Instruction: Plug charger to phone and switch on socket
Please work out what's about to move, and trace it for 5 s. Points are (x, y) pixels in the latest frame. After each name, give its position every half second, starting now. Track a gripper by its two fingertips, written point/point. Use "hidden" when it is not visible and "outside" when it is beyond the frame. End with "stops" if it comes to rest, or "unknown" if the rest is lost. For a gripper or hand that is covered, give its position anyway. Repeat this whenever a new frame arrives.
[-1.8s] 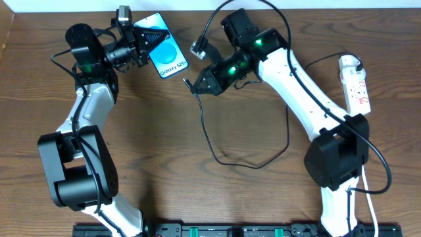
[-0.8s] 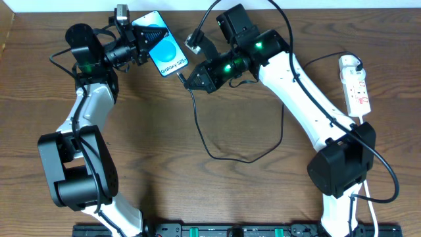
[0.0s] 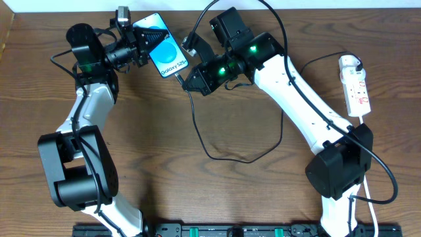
blue-screen Galaxy phone: (161, 45) (160, 45) (160, 46) (160, 46) (160, 44) (160, 44) (165, 48) (185, 61) (203, 80) (207, 100) (202, 105)
black charging cable: (282, 134) (282, 134) (282, 134) (281, 134) (280, 133) (279, 133) (278, 133) (281, 136) (288, 141) (296, 147) (295, 148)
robot's left gripper: (167, 33)/(167, 32) (167, 33)/(167, 32) (167, 34)/(167, 33) (166, 34)/(166, 33) (167, 33)/(167, 32) (167, 32)/(167, 32) (174, 37)/(174, 37) (196, 55)/(196, 55) (218, 71)/(218, 70) (215, 94)/(216, 94) (209, 100)/(210, 100)
robot's right gripper: (184, 88)/(184, 88) (184, 88)/(184, 88) (184, 87)/(184, 87) (183, 86)/(183, 86) (182, 84)/(182, 84) (179, 83)/(179, 83) (194, 80)/(200, 77) (242, 55)/(251, 54) (247, 57)/(256, 55) stops

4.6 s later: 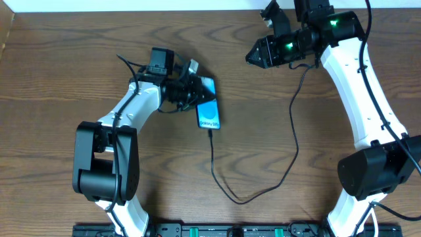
blue-screen Galaxy phone: (207, 103) (202, 104) (200, 104) (200, 109) (199, 111) (199, 112) (199, 112) (199, 112) (201, 112) stops
robot's left gripper: (214, 98)/(214, 98) (208, 99)/(209, 99) (207, 103)/(208, 103) (206, 104)/(207, 104) (206, 108)/(207, 108) (203, 109)/(206, 108) (201, 109)/(210, 107) (196, 108)/(207, 106) (190, 106)/(201, 104) (178, 107)/(191, 105) (143, 67)/(172, 61)
robot's right gripper: (248, 58)/(258, 57) (247, 61)/(257, 59) (244, 65)/(254, 63) (242, 66)/(253, 64) (240, 67)/(251, 65) (240, 67)/(252, 65) (240, 67)/(252, 64) (241, 67)/(253, 64) (241, 67)/(253, 64) (241, 67)/(254, 64) (262, 60)/(274, 58)

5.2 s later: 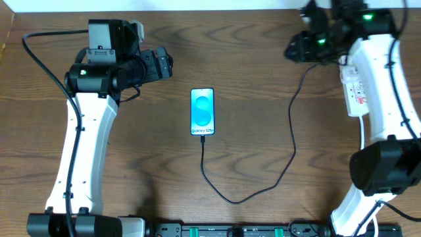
robot's right gripper: (285, 54)/(297, 54) (361, 51)/(361, 51) (386, 61)/(386, 61) (377, 76)/(377, 76) (373, 78)/(373, 78) (367, 82)/(367, 82) (364, 80)/(364, 80) stops

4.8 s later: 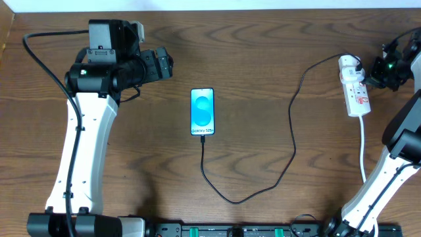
robot's right gripper: (361, 81)/(361, 81) (344, 87)/(344, 87) (340, 87)/(340, 87) (381, 71)/(381, 71) (371, 71)/(371, 71) (364, 83)/(364, 83) (364, 80)/(364, 80) stops

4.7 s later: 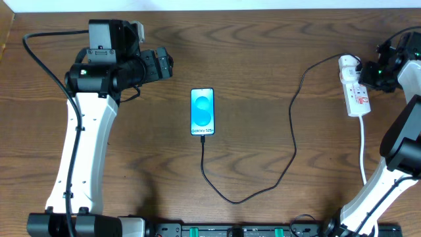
robot's right gripper: (361, 81)/(361, 81) (360, 82)/(360, 82) (334, 82)/(334, 82) (341, 81)/(341, 81) (374, 55)/(379, 57) (342, 108)/(388, 96) (351, 145)/(404, 135) (318, 136)/(360, 123) (304, 140)/(340, 127) (298, 142)/(333, 127) (298, 142)/(333, 127)

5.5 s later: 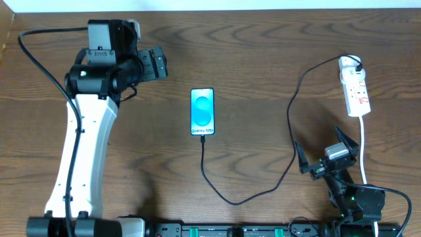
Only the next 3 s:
robot's left gripper: (131, 64)/(164, 59) (124, 69)/(160, 70) (124, 117)/(159, 120) (125, 133)/(158, 134) stops

